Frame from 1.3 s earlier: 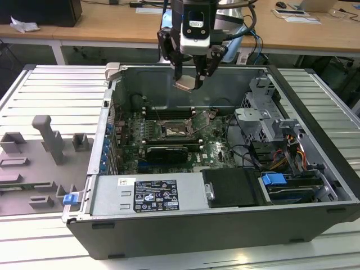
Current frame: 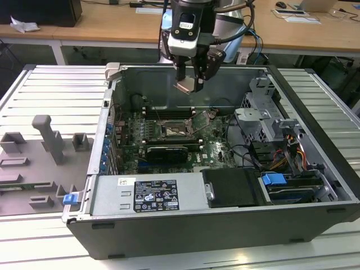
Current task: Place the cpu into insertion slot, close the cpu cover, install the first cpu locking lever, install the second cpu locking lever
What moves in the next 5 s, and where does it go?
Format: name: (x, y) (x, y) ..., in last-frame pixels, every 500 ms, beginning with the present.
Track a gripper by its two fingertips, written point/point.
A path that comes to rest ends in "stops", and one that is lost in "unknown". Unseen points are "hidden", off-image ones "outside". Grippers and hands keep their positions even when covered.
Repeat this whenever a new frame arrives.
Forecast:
silver cpu chip: (187, 85) (187, 85) (187, 86) (187, 86) (187, 87) (187, 87) (187, 88) (188, 90) (188, 93) stops
gripper: (197, 100)/(182, 91) (197, 101)/(183, 92) (197, 102)/(183, 92) (197, 102)/(184, 92) (197, 103)/(185, 92) (197, 104)/(185, 93) (197, 104)/(185, 93) (196, 107)/(186, 96) (196, 110)/(188, 98) stops

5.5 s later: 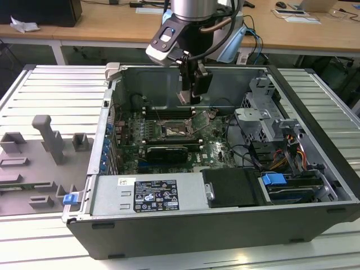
silver cpu chip: (188, 97) (188, 97) (188, 98) (188, 99) (188, 100) (189, 101) (190, 102) (189, 104) (189, 105) stops
gripper: (195, 113)/(188, 101) (195, 114)/(188, 102) (195, 115)/(188, 102) (195, 116)/(188, 103) (194, 117)/(189, 104) (193, 118)/(190, 105) (193, 119)/(190, 106) (193, 120)/(190, 107) (193, 121)/(190, 108) stops

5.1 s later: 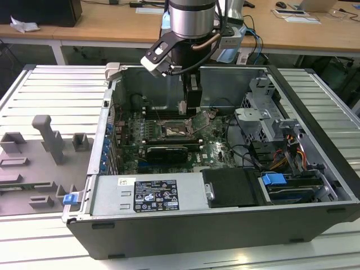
silver cpu chip: (189, 108) (187, 111) (185, 114) (184, 116) (183, 117) (183, 117) (183, 118) (183, 119) (182, 120) stops
gripper: (192, 124)/(190, 111) (190, 127)/(187, 114) (187, 130)/(185, 117) (187, 132)/(184, 119) (186, 133)/(184, 120) (186, 134)/(184, 121) (186, 134)/(184, 121) (186, 135)/(184, 122) (185, 137)/(183, 124) (184, 137)/(181, 124) (182, 137)/(180, 124)

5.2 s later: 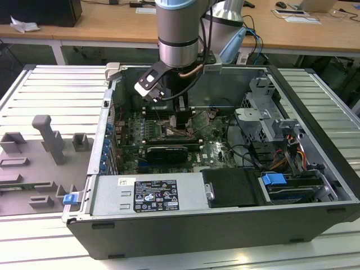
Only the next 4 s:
silver cpu chip: (180, 121) (179, 122) (178, 123) (177, 125) (176, 127) stops
gripper: (182, 137)/(180, 124) (181, 137)/(179, 125) (180, 138)/(177, 125) (179, 139)/(176, 127) (178, 140)/(176, 128) stops

